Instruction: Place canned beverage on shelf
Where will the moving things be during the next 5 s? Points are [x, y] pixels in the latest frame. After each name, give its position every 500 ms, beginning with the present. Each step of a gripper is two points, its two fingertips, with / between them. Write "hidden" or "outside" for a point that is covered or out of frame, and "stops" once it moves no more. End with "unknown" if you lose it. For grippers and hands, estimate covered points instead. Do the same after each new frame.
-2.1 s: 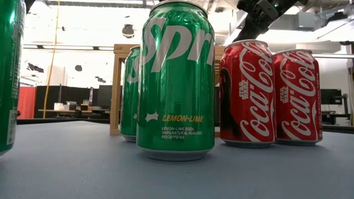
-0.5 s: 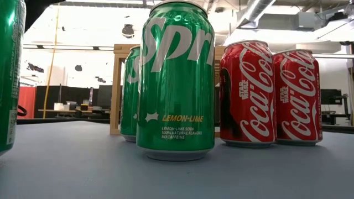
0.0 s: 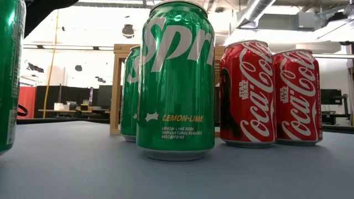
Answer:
silver and blue can: hidden hidden hidden hidden hidden hidden hidden [347, 61] hidden hidden [146, 8]

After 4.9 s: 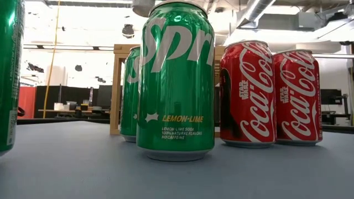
silver and blue can: [145, 7] [149, 14] [153, 20] [155, 27] [155, 33] hidden hidden hidden hidden hidden hidden
robot's left gripper: outside outside [161, 1]/outside [161, 6]/outside [160, 12]/[160, 3] [158, 17]/[159, 10] [159, 19]/[160, 10] [159, 20]/[161, 11] [158, 22]/[161, 10] [159, 21]/[162, 9] [159, 6]/outside
robot's right gripper: outside outside [243, 1]/[243, 1] [242, 3]/[242, 3] [241, 1]/[241, 1] [241, 1]/[241, 1] [242, 2]/[242, 2] [242, 3]/[242, 3] [242, 3]/[242, 3] outside outside

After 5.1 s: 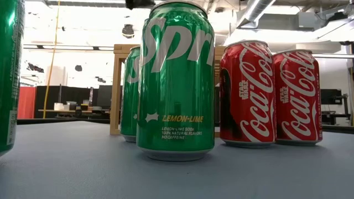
green Sprite can: [9, 75] [9, 75] [9, 75] [9, 75] [9, 75] [9, 73] [9, 66] [9, 58] [52, 21] [138, 10] [173, 10]
robot's left gripper: outside outside outside outside outside outside [35, 7]/outside outside outside outside outside
robot's right gripper: outside [241, 1]/[241, 1] [241, 0]/[241, 1] [237, 7]/[238, 7] [237, 8]/[237, 8] [237, 8]/[237, 9] [237, 9]/[237, 10] [239, 12]/[239, 13] [239, 13]/[239, 13] [239, 14]/[240, 14] [241, 16]/[242, 17]

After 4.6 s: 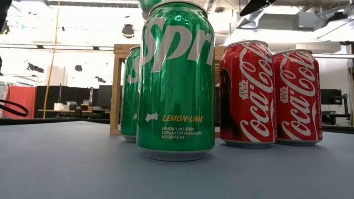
green Sprite can: [155, 8] [177, 11] hidden hidden hidden hidden hidden hidden hidden hidden hidden
robot's left gripper: outside outside [190, 8]/outside [192, 21]/[207, 10] [192, 19]/[208, 5] [191, 16]/[208, 3] outside [185, 1]/[185, 1] [189, 17]/[189, 17] [195, 23]/[195, 23] [195, 25]/[195, 25]

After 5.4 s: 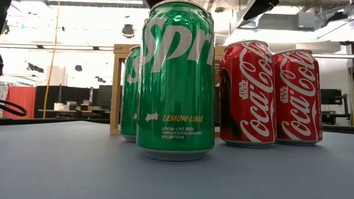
robot's left gripper: [190, 38]/[190, 38] [203, 37]/[203, 37] [208, 46]/[208, 46] [207, 48]/[207, 48] [211, 34]/[212, 33] outside [166, 3]/outside [166, 20]/outside [167, 30]/[174, 5] [166, 33]/[172, 12] [166, 35]/[170, 15]

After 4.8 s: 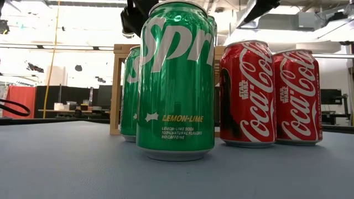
robot's left gripper: [165, 35]/[171, 14] [168, 29]/[173, 3] [168, 27]/outside [154, 35]/[152, 8] [162, 25]/[162, 1] [154, 34]/[151, 6] [156, 33]/[155, 4] [143, 12]/outside [159, 8]/outside [158, 17]/outside [143, 32]/[130, 12]
robot's right gripper: [245, 21]/[244, 22] [243, 19]/[243, 20] [243, 19]/[243, 20] [241, 17]/[241, 18] [240, 18]/[240, 19] [235, 26]/[235, 26] [238, 19]/[238, 19] [239, 21]/[239, 20] [239, 20]/[239, 20] [238, 19]/[238, 19] [236, 17]/[237, 17]

